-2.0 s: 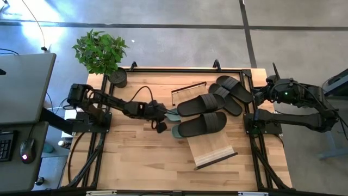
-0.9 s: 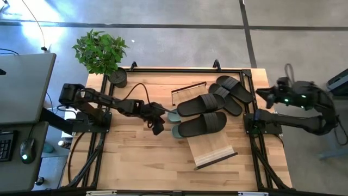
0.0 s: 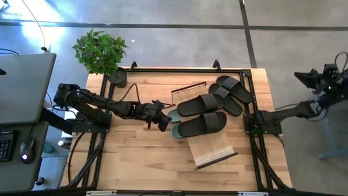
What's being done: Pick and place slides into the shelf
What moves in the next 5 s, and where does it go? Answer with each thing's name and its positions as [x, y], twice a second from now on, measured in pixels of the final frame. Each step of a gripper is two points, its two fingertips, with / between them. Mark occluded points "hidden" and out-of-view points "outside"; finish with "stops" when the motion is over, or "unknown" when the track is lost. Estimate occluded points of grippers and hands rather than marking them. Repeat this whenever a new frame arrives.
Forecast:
black slide sandal: [234, 89] [234, 89] [234, 89] [234, 89] [234, 89] [234, 89] [234, 89] [234, 89] [240, 86] [249, 78] [259, 65]
robot's left gripper: [172, 120]/[172, 120] [171, 127]/[171, 127] [175, 130]/[175, 130] [175, 131]/[175, 131] [175, 133]/[175, 133] [173, 136]/[173, 136] [172, 137]/[172, 137] [171, 137]/[171, 137] [171, 137]/[171, 137] [172, 137]/[172, 137] [169, 142]/[169, 142]
robot's right gripper: [294, 76]/[294, 75] [270, 103]/[270, 102] [255, 96]/[258, 95] [232, 87]/[234, 88] [237, 82]/[240, 85] [232, 84]/[236, 88] [229, 82]/[232, 86] [232, 81]/[233, 83] [234, 77]/[234, 77] [245, 71]/[245, 71] [258, 59]/[258, 59]

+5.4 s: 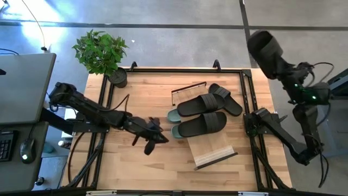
black slide sandal: [267, 54] [278, 42] [245, 33] [203, 59] [165, 79] [163, 76] [162, 73] [160, 70] [157, 70] stops
robot's left gripper: [169, 142]/[169, 142] [168, 129]/[168, 129] [168, 128]/[168, 128] [169, 119]/[169, 119] [169, 109]/[169, 111] [167, 94]/[171, 104] [167, 88]/[171, 97] [165, 86]/[170, 95] [171, 84]/[176, 93] [170, 81]/[176, 89] [169, 80]/[174, 86]
robot's right gripper: [275, 53]/[275, 53] [288, 43]/[288, 43] [253, 34]/[253, 34] [212, 60]/[212, 60] [179, 79]/[179, 79] [176, 77]/[176, 77] [175, 73]/[175, 73] [172, 68]/[172, 68] stops

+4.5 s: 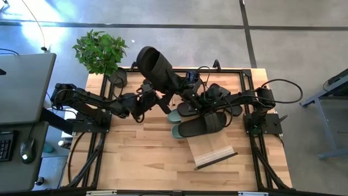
black slide sandal: [156, 70] [157, 68] [157, 66] [157, 66] [157, 67] [157, 68] [156, 68] [157, 68] [158, 69] [159, 72] [165, 91]
robot's left gripper: [170, 81]/[176, 89] [169, 80]/[174, 86] [170, 81]/[173, 84] [170, 82]/[172, 84] [170, 81]/[172, 83] [170, 81]/[172, 83] [170, 81]/[172, 83] [169, 81]/[171, 82] [169, 81]/[171, 82] [170, 82]/[172, 83] [175, 109]/[175, 111]
robot's right gripper: [170, 70]/[170, 70] [170, 68]/[170, 68] [170, 68]/[170, 68] [170, 69]/[170, 69] [171, 71]/[170, 71] [171, 75]/[167, 74] [168, 71]/[164, 71] [166, 70]/[162, 71] [167, 74]/[166, 75] [178, 89]/[178, 88] [213, 90]/[213, 88]

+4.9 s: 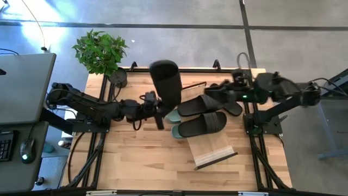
black slide sandal: [166, 85] [158, 115] [151, 146] [149, 164] [158, 164] [166, 164] [174, 162] [181, 161] [183, 160] [185, 160] [186, 160]
robot's left gripper: [176, 102]/[177, 104] [161, 136]/[160, 137] [134, 172]/[134, 173] [128, 182]/[129, 182] [141, 178]/[142, 178] [153, 178]/[154, 178] [160, 178]/[162, 178] [167, 172]/[168, 172] [169, 173]/[171, 173] [171, 172]/[172, 172] [172, 172]/[174, 172]
robot's right gripper: [207, 91]/[207, 89] [230, 89]/[230, 86] [242, 93]/[241, 91] [242, 95]/[241, 92] [237, 98]/[237, 95] [236, 99]/[236, 96] [237, 100]/[236, 98] [237, 102]/[236, 99] [249, 120]/[252, 119] [239, 139]/[241, 137] [235, 136]/[236, 136]

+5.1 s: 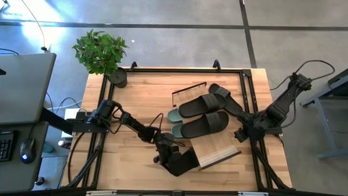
robot's left gripper: [173, 171]/[175, 171] [173, 171]/[176, 172] [171, 171]/[176, 172] [173, 170]/[178, 171] [171, 165]/[176, 166] [168, 152]/[173, 155] [166, 147]/[170, 151] [168, 149]/[171, 154] [169, 154]/[172, 160] [160, 149]/[164, 155] [167, 154]/[170, 159]

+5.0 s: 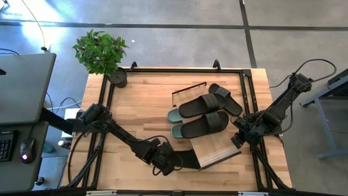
black slide sandal: [191, 159] [198, 160] [204, 160] [205, 160] stops
robot's left gripper: [167, 154]/[170, 159] [176, 159]/[178, 165] [183, 156]/[186, 161] [174, 153]/[177, 158] [176, 160]/[179, 166] [183, 158]/[185, 164] [183, 158]/[185, 164] [179, 155]/[181, 161] [173, 145]/[176, 151] [172, 138]/[175, 144] [174, 137]/[177, 143]
robot's right gripper: [232, 141]/[232, 140] [232, 141]/[233, 140] [234, 143]/[234, 142] [233, 142]/[234, 141] [234, 141]/[234, 141] [234, 141]/[234, 141] [234, 141]/[234, 141] [237, 138]/[238, 138] [244, 128]/[245, 127] [253, 108]/[253, 107] [263, 85]/[263, 85]

